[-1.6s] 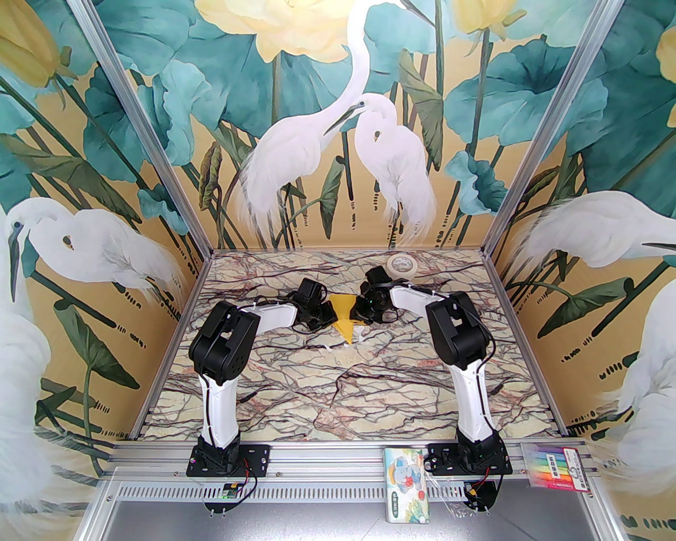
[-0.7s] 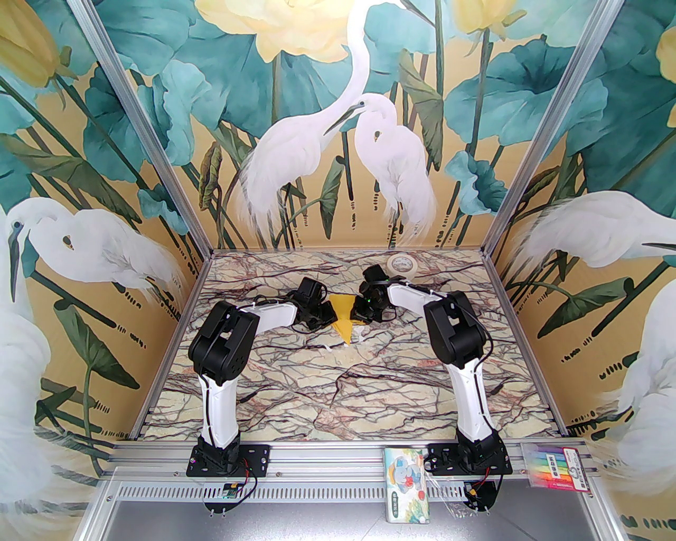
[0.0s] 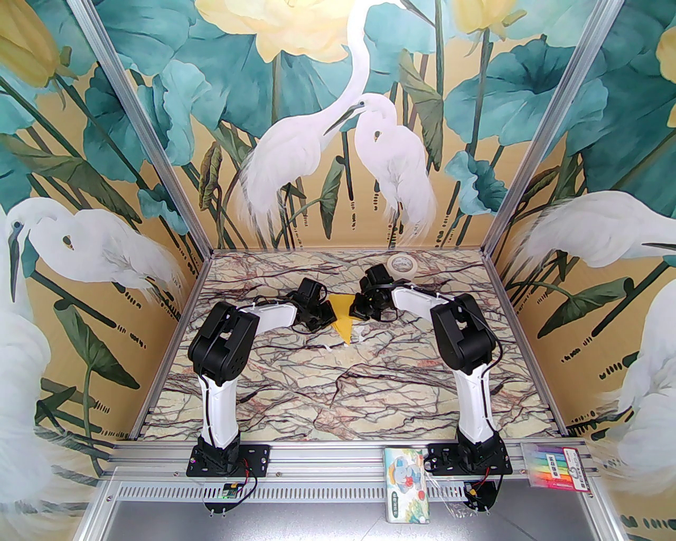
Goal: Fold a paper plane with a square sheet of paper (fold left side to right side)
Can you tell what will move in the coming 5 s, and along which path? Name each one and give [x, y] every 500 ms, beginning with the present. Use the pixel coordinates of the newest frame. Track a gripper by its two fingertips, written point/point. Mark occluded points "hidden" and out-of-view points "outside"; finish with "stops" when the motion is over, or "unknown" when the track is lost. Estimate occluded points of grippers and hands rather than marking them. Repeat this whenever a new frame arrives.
left gripper: [336, 321]/[336, 317] [336, 319]/[336, 314] [337, 316]/[337, 312] [339, 311]/[339, 305] [343, 307]/[342, 298] [346, 306]/[344, 296] [347, 304]/[343, 292] [348, 304]/[338, 289] stops

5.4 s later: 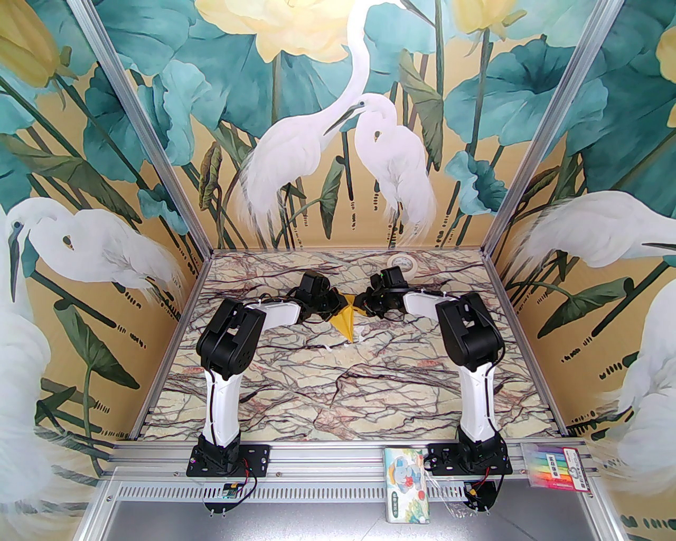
left gripper: [348, 304]/[336, 288] [348, 304]/[336, 290] [348, 304]/[336, 289] [347, 306]/[336, 290] [346, 310]/[334, 292] [345, 312]/[333, 293] [348, 316]/[337, 298] [350, 322]/[341, 304] [350, 326]/[340, 308] stops

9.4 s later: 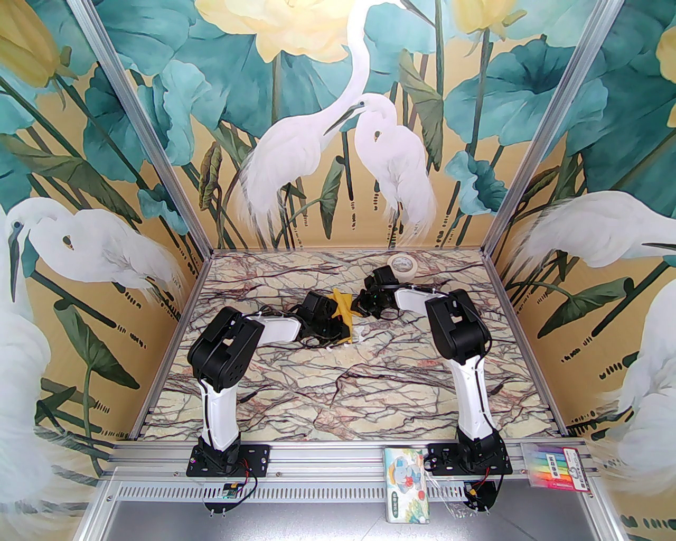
left gripper: [350, 335]/[341, 316] [350, 335]/[343, 315] [351, 335]/[345, 314] [351, 333]/[346, 312] [348, 322]/[341, 302] [344, 325]/[339, 306] [345, 325]/[339, 306] [349, 323]/[341, 304] [350, 324]/[342, 305] stops

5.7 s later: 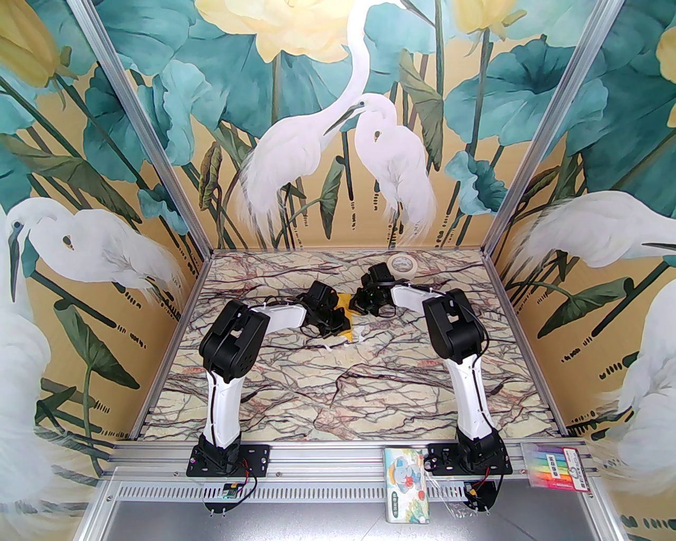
left gripper: [350, 328]/[343, 309] [350, 328]/[344, 308] [346, 314]/[339, 295] [344, 305]/[336, 287] [344, 307]/[337, 289] [343, 308]/[338, 294] [342, 310]/[339, 300] stops
right gripper: [349, 308]/[351, 301] [349, 308]/[351, 301] [349, 308]/[351, 301] [349, 308]/[351, 301] [349, 308]/[351, 301] [349, 308]/[351, 301] [348, 308]/[350, 301] [346, 309]/[348, 302] [343, 318]/[345, 310] [344, 326]/[346, 318] [345, 328]/[347, 320]

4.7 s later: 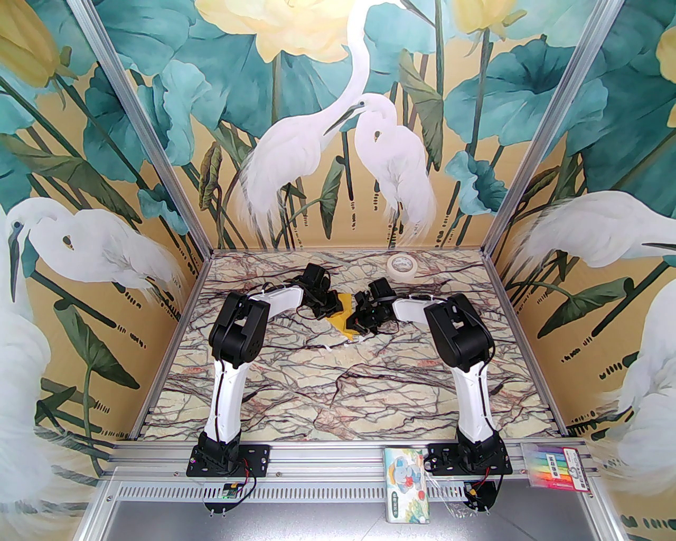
yellow paper sheet: [340, 314] [340, 314] [340, 314] [340, 314] [340, 314] [340, 314] [340, 314] [336, 309] [331, 301] [342, 317] [342, 317]
left gripper: [342, 310]/[340, 302] [342, 310]/[340, 302] [342, 310]/[340, 302] [342, 310]/[340, 302] [342, 310]/[340, 302] [342, 311]/[340, 303] [341, 311]/[339, 303] [338, 306]/[336, 298] [333, 298]/[331, 291] [343, 314]/[341, 306] [343, 314]/[341, 306]

